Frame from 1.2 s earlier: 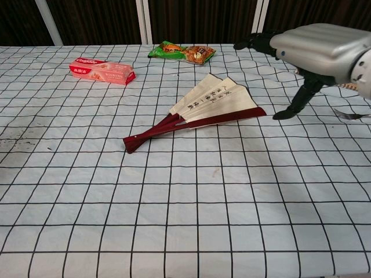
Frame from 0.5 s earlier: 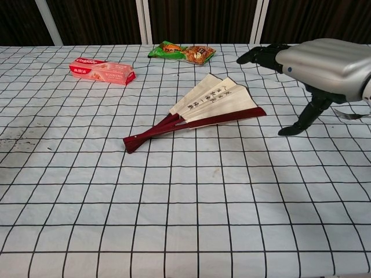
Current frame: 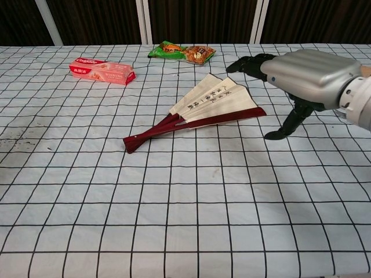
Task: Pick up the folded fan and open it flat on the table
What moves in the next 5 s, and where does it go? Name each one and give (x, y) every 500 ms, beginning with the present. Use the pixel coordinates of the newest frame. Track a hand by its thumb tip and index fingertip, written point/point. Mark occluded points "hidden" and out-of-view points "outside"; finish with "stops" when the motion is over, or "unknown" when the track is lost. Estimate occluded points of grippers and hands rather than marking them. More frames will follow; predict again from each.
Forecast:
paper folding fan with red ribs: (200, 110) (200, 110) (200, 110) (200, 110) (201, 111) (189, 106) (164, 84) (165, 41) (158, 26) (142, 24) (143, 22)
right robot hand: (264, 137)/(227, 71) (218, 126)/(193, 85) (190, 129)/(177, 103) (187, 131)/(176, 109) (189, 132)/(180, 114) (182, 118)/(177, 107) (165, 76)/(162, 69) (166, 16)/(159, 7) outside outside outside
left robot hand: outside outside outside outside outside outside outside outside outside (86, 58)/(93, 32) (108, 68)/(104, 36)

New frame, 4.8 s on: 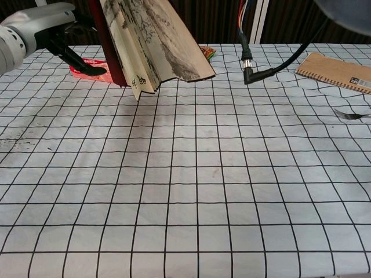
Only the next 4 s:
paper folding fan with red ribs: (143, 23) (142, 21) (144, 14) (165, 12) (194, 29) (214, 43) (191, 85) (178, 109) (174, 126)
right robot hand: outside outside outside outside outside (301, 14)/(301, 5) (323, 82)/(302, 25) (349, 117)/(321, 49) (368, 126)/(342, 58)
left robot hand: (106, 71)/(104, 34) (110, 63)/(104, 41) (92, 48)/(91, 24) (65, 27)/(66, 8) (67, 30)/(66, 13) (78, 41)/(83, 22) (73, 66)/(81, 42) (53, 109)/(63, 77) (21, 141)/(41, 88)

